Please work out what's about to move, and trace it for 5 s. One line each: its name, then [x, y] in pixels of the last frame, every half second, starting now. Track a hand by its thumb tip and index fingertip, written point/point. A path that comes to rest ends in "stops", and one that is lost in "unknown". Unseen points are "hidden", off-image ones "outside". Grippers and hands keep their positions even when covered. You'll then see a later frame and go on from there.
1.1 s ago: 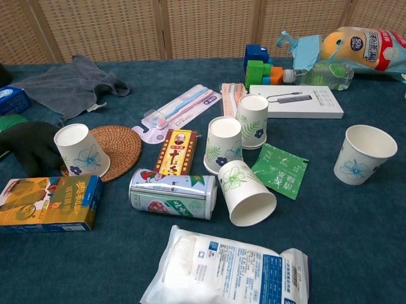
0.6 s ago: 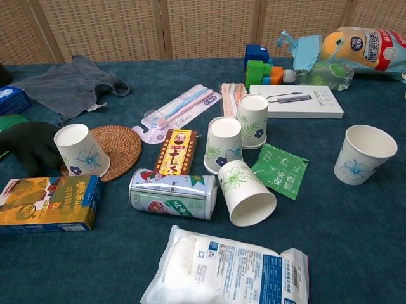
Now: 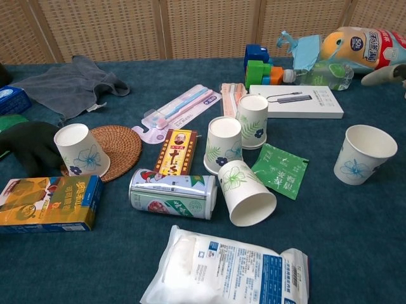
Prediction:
white paper cup with flower print: [363, 155] [363, 155] [363, 155] [363, 155] [364, 154] [365, 148] [357, 127] [368, 126] [378, 136] [386, 144] [392, 151]
right robot hand: [405, 138]/[362, 82] [382, 155]/[339, 102] [379, 162]/[337, 113] [374, 164]/[336, 117] [368, 161]/[336, 120] [367, 147]/[346, 128] [366, 122]/[346, 105] [378, 121]/[357, 105] [390, 126]/[369, 105] [400, 128]/[378, 95] [405, 136]/[383, 94]

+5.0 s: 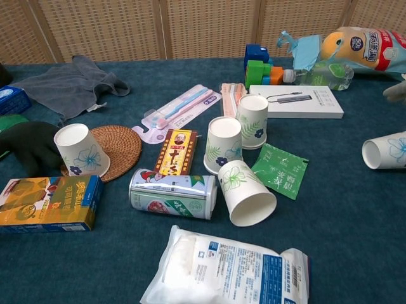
white paper cup with flower print: [392, 151] [392, 151] [392, 151] [392, 151] [392, 151] [392, 151] [391, 151] [371, 143] [360, 136] [366, 143] [378, 144]
right robot hand: [405, 136]/[383, 94] [405, 144]/[386, 95] [405, 158]/[372, 108] [405, 166]/[366, 117] [405, 172]/[367, 124] [403, 169]/[367, 129] [395, 162]/[371, 134] [370, 146]/[354, 118] [359, 136]/[344, 105] [367, 144]/[349, 112] [390, 134]/[363, 107]

